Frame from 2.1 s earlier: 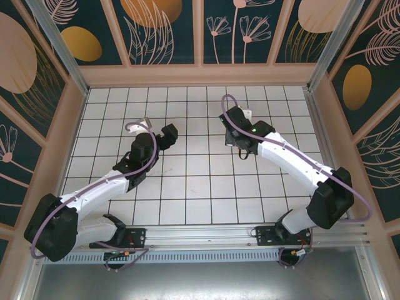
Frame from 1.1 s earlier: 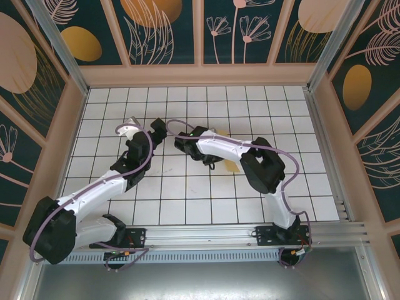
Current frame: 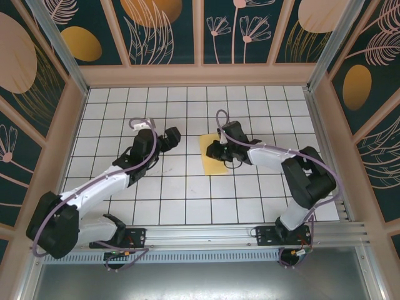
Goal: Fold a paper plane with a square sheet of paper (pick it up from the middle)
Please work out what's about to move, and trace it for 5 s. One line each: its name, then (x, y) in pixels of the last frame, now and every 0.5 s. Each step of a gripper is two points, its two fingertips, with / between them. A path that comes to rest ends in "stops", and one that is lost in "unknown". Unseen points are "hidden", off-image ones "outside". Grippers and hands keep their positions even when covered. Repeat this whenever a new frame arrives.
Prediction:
robot's left gripper: (157, 138)/(175, 131) (182, 135)/(194, 131) (201, 133)/(207, 131) (203, 140)/(209, 138) (206, 145)/(211, 144) (204, 146)/(208, 145) (204, 146)/(208, 144) (204, 146)/(208, 144) (202, 144)/(206, 143) (193, 134)/(198, 133) (203, 136)/(207, 135)
robot's right gripper: (207, 153)/(208, 153) (202, 163)/(203, 163) (207, 156)/(207, 157) (205, 165)/(206, 165) (205, 165)/(205, 165) (200, 164)/(201, 164) (203, 174)/(204, 174) (202, 161)/(203, 162) (204, 170)/(204, 170) (204, 171)/(204, 171) (203, 162)/(205, 163)

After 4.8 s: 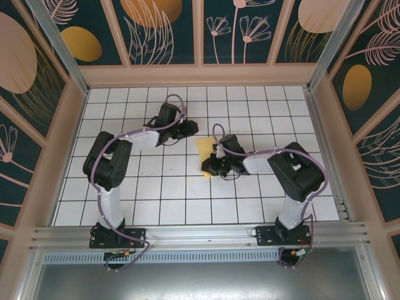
robot's left gripper: (193, 131)/(198, 129) (205, 145)/(209, 144) (202, 146)/(206, 145) (202, 147)/(206, 146) (202, 147)/(207, 146) (194, 146)/(201, 146) (198, 159)/(207, 162) (202, 168)/(213, 173) (210, 175)/(222, 185) (211, 173)/(215, 177) (214, 175)/(214, 176)
robot's right gripper: (201, 169)/(201, 170) (221, 154)/(224, 156) (221, 155)/(225, 158) (219, 156)/(222, 158) (217, 155)/(219, 157) (218, 158)/(218, 159) (217, 159)/(218, 161) (212, 153)/(214, 155) (211, 153)/(213, 155) (212, 154)/(214, 156) (215, 154)/(218, 157)

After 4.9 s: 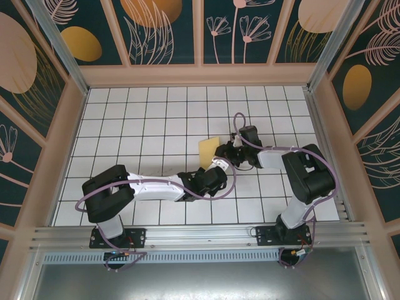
yellow sheet of paper: (210, 157) (215, 157) (216, 160) (216, 162) stops
robot's left gripper: (214, 175)/(214, 175) (214, 172)/(214, 172) (215, 173)/(215, 174) (215, 175)/(215, 175) (212, 171)/(212, 171) (209, 170)/(210, 171) (209, 167)/(210, 168) (209, 170)/(210, 170) stops
robot's right gripper: (214, 154)/(217, 156) (228, 144)/(233, 148) (223, 139)/(225, 141) (219, 146)/(221, 147) stops

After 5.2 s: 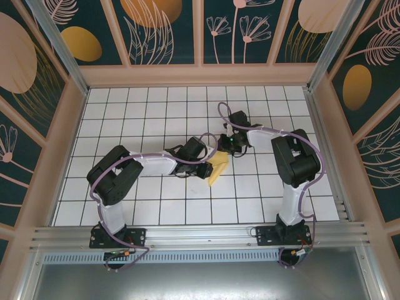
robot's right gripper: (218, 149)/(220, 149) (218, 149)/(220, 149) (218, 149)/(220, 149) (229, 140)/(232, 141) (221, 172)/(222, 172) (211, 180)/(211, 180) stops

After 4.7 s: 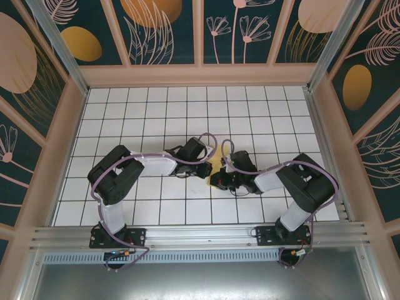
robot's right gripper: (209, 183)/(209, 183) (211, 178)/(211, 178) (212, 179)/(212, 179) (214, 173)/(215, 173) (218, 173)/(218, 173) (220, 163)/(220, 163) (222, 167)/(222, 167) (225, 162)/(225, 163) (226, 159)/(226, 159) (227, 161)/(227, 161) (219, 173)/(219, 173)

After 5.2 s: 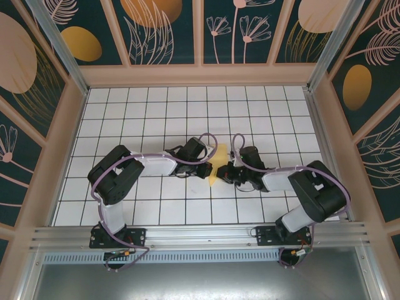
robot's right gripper: (215, 174)/(215, 174) (214, 177)/(214, 177) (210, 182)/(211, 182) (209, 181)/(209, 181) (208, 182)/(208, 182) (208, 183)/(208, 183) (218, 170)/(218, 170) (215, 175)/(215, 175) (219, 165)/(219, 165) (222, 165)/(222, 165) (225, 163)/(225, 163)

